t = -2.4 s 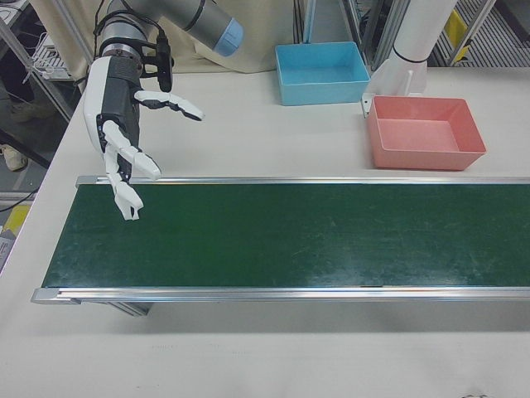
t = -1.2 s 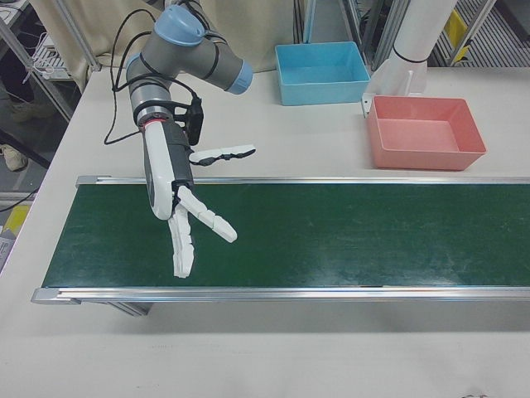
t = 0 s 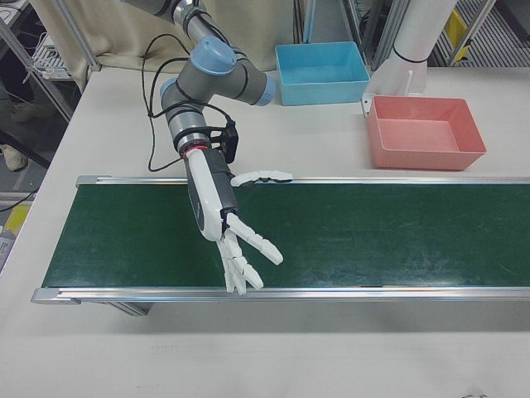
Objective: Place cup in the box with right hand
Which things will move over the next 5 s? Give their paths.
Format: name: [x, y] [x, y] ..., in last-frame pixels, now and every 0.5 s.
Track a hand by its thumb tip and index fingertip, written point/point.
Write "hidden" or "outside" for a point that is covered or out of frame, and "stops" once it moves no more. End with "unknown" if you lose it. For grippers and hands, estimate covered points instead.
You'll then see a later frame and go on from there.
five-fingered robot hand: [292, 177]/[281, 261] [294, 175]/[287, 257] [296, 173]/[293, 253] [297, 172]/[298, 251] [297, 174]/[297, 251] [297, 177]/[297, 250] [298, 191]/[301, 233] [300, 197]/[304, 229] [303, 196]/[305, 238] [304, 196]/[306, 243] [303, 200]/[308, 238]

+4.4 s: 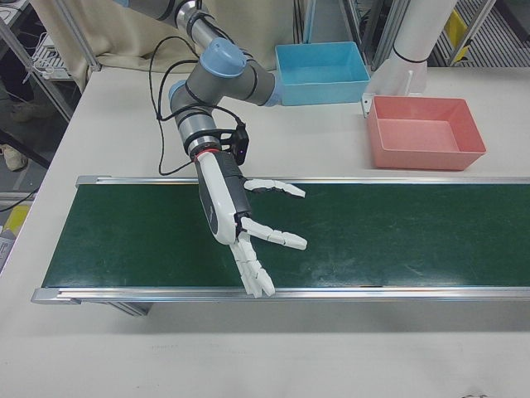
five-fingered robot hand: [305, 195]/[306, 245] [303, 199]/[307, 239] [302, 203]/[309, 234] [303, 198]/[308, 239] [305, 188]/[306, 248] [307, 179]/[304, 258] [310, 183]/[304, 262] [314, 186]/[310, 259] [318, 187]/[317, 255] [320, 185]/[319, 255] [320, 181]/[319, 257]

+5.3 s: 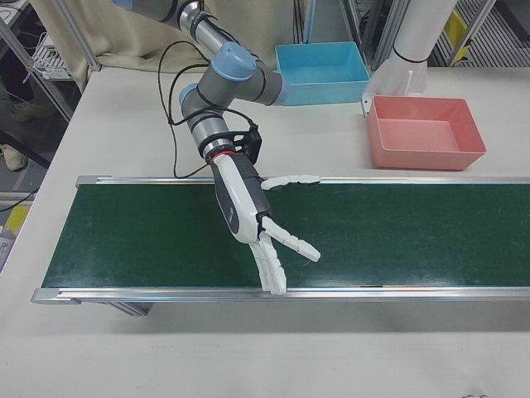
five-fingered robot hand: [320, 179]/[319, 258] [319, 179]/[322, 255] [318, 179]/[325, 251] [318, 178]/[325, 251] [318, 174]/[323, 253] [318, 171]/[321, 256] [322, 178]/[320, 258] [323, 177]/[321, 258] [323, 175]/[323, 257] [324, 172]/[327, 255] [323, 171]/[329, 253]

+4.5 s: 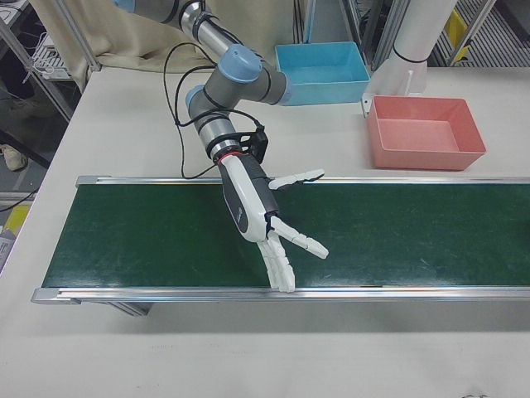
blue plastic cup: hidden hidden [528, 216] [527, 216] [522, 216] [517, 216] [509, 216] [500, 216] [492, 216] [481, 216] [467, 216]
five-fingered robot hand: [324, 172]/[327, 255] [323, 171]/[329, 253] [322, 169]/[330, 252] [323, 169]/[331, 252] [324, 169]/[331, 253] [325, 170]/[332, 254] [327, 171]/[333, 253] [328, 172]/[334, 253] stops

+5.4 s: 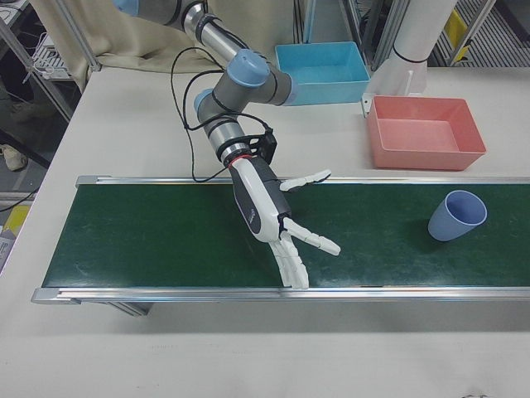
blue plastic cup: [458, 216] [447, 216] [436, 216] [424, 216] [413, 216] [402, 216] [390, 216] [380, 216] [371, 216] [361, 216] [355, 215]
five-fingered robot hand: [330, 172]/[340, 252] [333, 171]/[344, 250] [337, 171]/[349, 249] [344, 170]/[357, 250] [352, 170]/[364, 251] [355, 173]/[367, 251] [359, 177]/[369, 251] [360, 178]/[371, 250] [359, 176]/[372, 249] [359, 174]/[373, 248] [357, 176]/[375, 243]

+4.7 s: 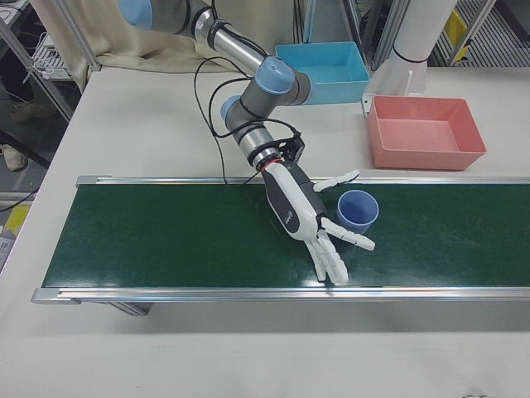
blue plastic cup: [357, 216] [353, 214] [349, 213] [369, 186] [401, 148] [426, 113] [419, 98] [411, 103] [404, 118] [397, 133] hidden
five-fingered robot hand: [359, 172]/[373, 247] [356, 179]/[376, 239] [354, 185]/[378, 231] [371, 163]/[402, 198] [398, 128]/[435, 154] [420, 95]/[462, 113] [415, 81]/[449, 98] [413, 77]/[445, 100] [419, 70]/[454, 102] [424, 62]/[462, 103] [423, 79]/[457, 123]

